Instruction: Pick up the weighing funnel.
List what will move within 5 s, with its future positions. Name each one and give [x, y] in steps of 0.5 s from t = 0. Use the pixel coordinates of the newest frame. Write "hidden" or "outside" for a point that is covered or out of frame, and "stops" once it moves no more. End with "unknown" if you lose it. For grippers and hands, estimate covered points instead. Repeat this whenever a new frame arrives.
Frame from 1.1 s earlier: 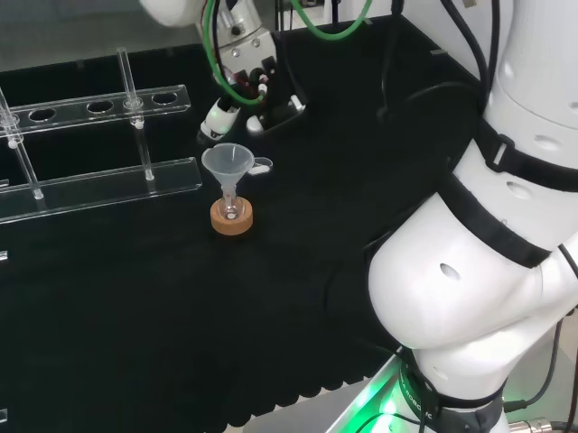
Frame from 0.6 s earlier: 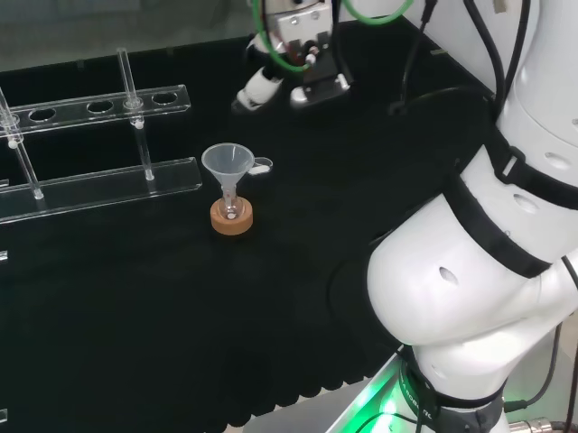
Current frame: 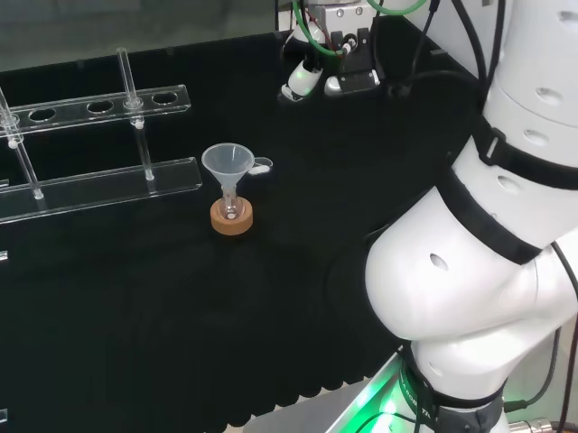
robot's hand: [288, 80] [295, 100] [290, 123] [275, 142] [267, 153] [263, 160] [263, 162] [260, 163] [259, 167] stops

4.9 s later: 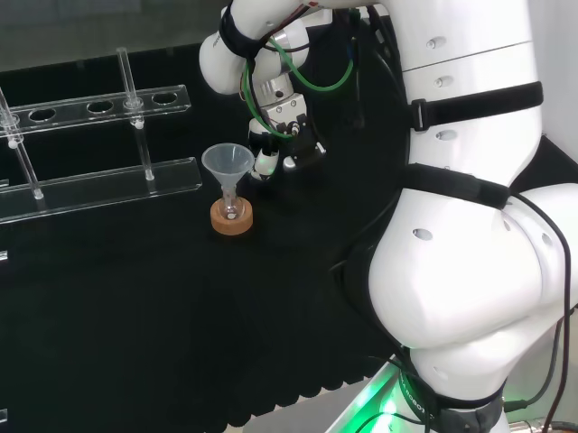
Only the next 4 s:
small clear glass weighing funnel: [256, 167] [256, 167] [256, 167] [256, 167] [256, 167] [256, 167] [255, 160] [258, 138] [263, 122]
robot's hand: [260, 169] [259, 170] [259, 170] [259, 171] [259, 174] [260, 175] [266, 168] [274, 141] [286, 117]

